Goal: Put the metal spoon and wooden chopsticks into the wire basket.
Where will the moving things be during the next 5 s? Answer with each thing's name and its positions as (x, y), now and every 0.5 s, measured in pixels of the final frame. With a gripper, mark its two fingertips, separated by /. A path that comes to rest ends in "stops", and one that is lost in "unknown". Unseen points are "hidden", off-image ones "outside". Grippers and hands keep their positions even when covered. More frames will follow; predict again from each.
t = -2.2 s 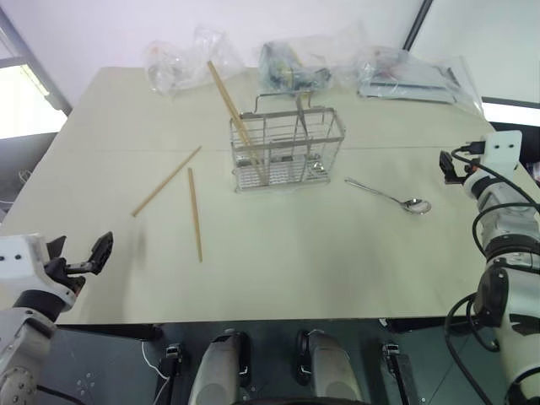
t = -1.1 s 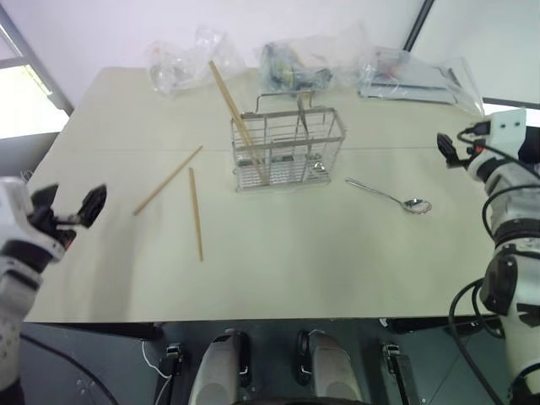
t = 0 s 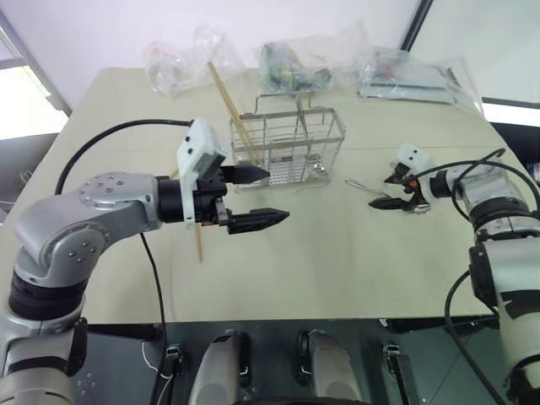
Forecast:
metal spoon: (392, 198) (375, 156) (354, 104) (322, 68) (324, 94) (326, 121) (332, 137) (340, 138) stops
wooden chopstick: (195, 214) (195, 214) (195, 214) (195, 214) (196, 214) (197, 214) (201, 212) (207, 211) (207, 211) (206, 210) (195, 116)
wooden chopstick: (167, 181) (167, 181) (167, 181) (167, 181) (168, 180) (169, 180) (173, 178) (179, 175) stops
left gripper: (270, 175)/(289, 213) (263, 157)/(284, 195) (256, 137)/(279, 174) (251, 120)/(276, 154) (227, 134)/(245, 157) (202, 149)/(215, 160) (188, 152)/(198, 158) (194, 156)/(205, 165) (201, 176)/(210, 185) (201, 181)/(207, 185) outside
right gripper: (369, 203)/(384, 181) (358, 154)/(368, 140) (343, 94)/(350, 86) (316, 55)/(320, 52) (324, 98)/(327, 84) (333, 141)/(333, 115) (338, 164)/(339, 133) (337, 162)/(342, 133) (337, 168)/(343, 139) (338, 172)/(343, 143) (357, 165)/(363, 136)

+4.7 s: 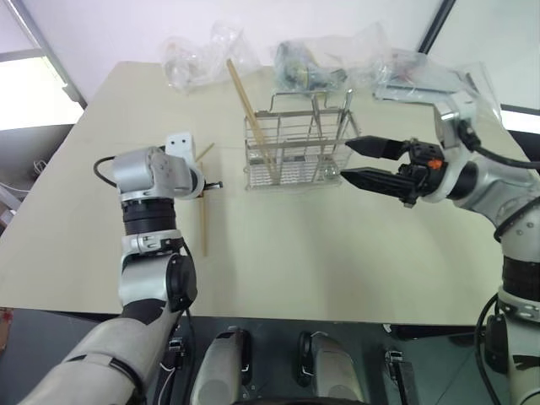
wooden chopstick: (203, 209) (190, 55) (253, 53) (267, 104) (269, 116) stops
wooden chopstick: (179, 175) (179, 175) (179, 175) hidden (179, 175) (179, 175) (176, 125) (173, 61) (216, 49) (259, 78) (263, 100)
left gripper: (201, 183)/(205, 185) outside (267, 3)/(273, 4) (242, 32)/(278, 36) (163, 109)/(198, 118) (159, 159)/(188, 173) (164, 111)/(184, 122) (165, 41)/(175, 46) (212, 22)/(217, 24) (253, 67)/(275, 68) (190, 75)/(220, 96)
right gripper: (340, 173)/(345, 143) (368, 160)/(375, 131) (382, 151)/(392, 124) (386, 142)/(397, 118) (380, 137)/(391, 115) (377, 139)/(388, 117) (377, 141)/(389, 120) (378, 143)/(390, 123) (381, 143)/(393, 123) (382, 143)/(396, 124) (391, 149)/(405, 128)

